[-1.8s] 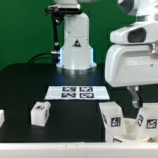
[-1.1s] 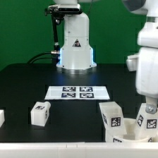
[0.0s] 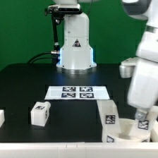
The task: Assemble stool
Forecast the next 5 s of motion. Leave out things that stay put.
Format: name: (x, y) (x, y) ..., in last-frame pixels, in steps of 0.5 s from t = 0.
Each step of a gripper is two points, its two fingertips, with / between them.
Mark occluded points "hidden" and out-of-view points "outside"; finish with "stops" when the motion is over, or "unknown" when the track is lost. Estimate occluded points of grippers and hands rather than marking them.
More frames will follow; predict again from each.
round white stool seat: (126, 134) (123, 131) (128, 132) stops
white tagged stool leg: (109, 117) (107, 112) (114, 109) (119, 108) (118, 108) stops
white tagged stool leg: (145, 122) (137, 122) (129, 122) (124, 122) (122, 123) stops
gripper: (141, 117)/(145, 112) (130, 115)/(144, 113) (123, 113)/(140, 116) (118, 112)/(134, 118) (101, 101)/(129, 110) (95, 92)/(125, 101) (63, 97)/(90, 104) (54, 101)/(83, 106) (34, 112)/(65, 111) (24, 112)/(53, 110) (30, 108)/(56, 108)

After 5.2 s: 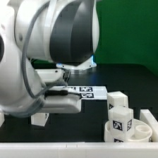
white tagged stool leg: (40, 114) (41, 114) (44, 108) (55, 94) (73, 78) (93, 67) (118, 78) (142, 88) (157, 98) (150, 102) (149, 109)
gripper: (28, 111)/(54, 111) (29, 110)/(53, 112) (37, 110)/(49, 113) (44, 87)/(58, 88) (57, 81)/(72, 82) (77, 67)/(95, 68) (131, 78)/(147, 79) (131, 85)/(146, 86) (154, 98)/outside (147, 101)/outside (147, 108)/(157, 109)

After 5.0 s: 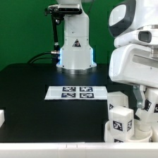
round white stool seat: (128, 133) (129, 133) (125, 133) stops
white tagged stool leg: (118, 108) (118, 108) (114, 107) (113, 108) stops
white tagged stool leg: (149, 109) (149, 111) (145, 113) (144, 115) (145, 115) stops
gripper: (147, 108)/(157, 109) (146, 110)/(157, 111) (141, 112)/(152, 114) (139, 115)/(150, 116) (135, 110)/(157, 113) (132, 86)/outside (130, 86)/(157, 87) (133, 88)/(153, 88) (147, 96)/(153, 90) (155, 103)/(148, 94) (152, 109)/(143, 98)

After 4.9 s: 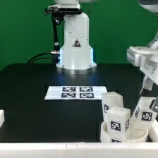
round white stool seat: (124, 133) (124, 133) (125, 134) (124, 132) (122, 130) (119, 129) (121, 129) (125, 131) (129, 132) (130, 133) (130, 133)
white tagged stool leg: (113, 108) (113, 108) (115, 108) (120, 107) (123, 105) (125, 105) (131, 106) (138, 109) (143, 111) stops
white tagged stool leg: (119, 123) (119, 123) (117, 124) (114, 119) (109, 115) (103, 113) (103, 112) (106, 113) (110, 114) (111, 114) (111, 114)
white tagged stool leg: (145, 116) (145, 116) (145, 118) (145, 117) (142, 117) (135, 118) (130, 119) (130, 121) (131, 121) (134, 121) (135, 121)
gripper: (155, 108)/(145, 97) (150, 108)/(142, 98) (146, 106)/(143, 101) (143, 100)/(152, 101) (136, 101)/(150, 104) (133, 101)/(149, 106) (124, 103)/(138, 110) (128, 103)/(137, 111) (137, 104)/(137, 111) (140, 105)/(137, 111) (139, 95)/(153, 107)

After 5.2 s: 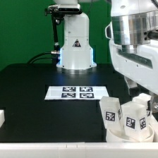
white tagged stool leg: (144, 111) (144, 111) (144, 111) (144, 111) (144, 111) (143, 111) (142, 110) (143, 111) (140, 110) (134, 108) (130, 109)
white tagged stool leg: (111, 114) (111, 114) (111, 114) (111, 114) (111, 114) (110, 114) (109, 113) (110, 113) (110, 114) (110, 117) (115, 121)
white tagged stool leg: (135, 121) (135, 121) (135, 121) (135, 121) (135, 121) (135, 121) (135, 121) (135, 121) (137, 121) (143, 122) (148, 123)
gripper: (136, 96)/(153, 108) (129, 100)/outside (123, 103)/(157, 101) (119, 107)/(148, 100) (120, 116)/(140, 106) (126, 118)/(144, 111) (127, 116)/(143, 114) (127, 114)/(143, 117) (132, 111)/(142, 118) (140, 111)/(140, 119) (153, 111)/(148, 119)

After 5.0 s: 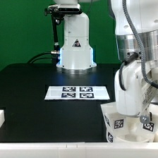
white tagged stool leg: (115, 121) (113, 119) (113, 119) (113, 119) (113, 119) (113, 119) (113, 119) (113, 119) (113, 119) (113, 117) (114, 116)
gripper: (153, 111)/(148, 119) (154, 110)/(150, 120) (157, 96)/(152, 110) (156, 89)/(156, 102) (154, 89)/outside (148, 93)/outside (145, 98)/outside (143, 102)/outside (139, 113)/outside (142, 116)/outside (137, 113)/(154, 113)

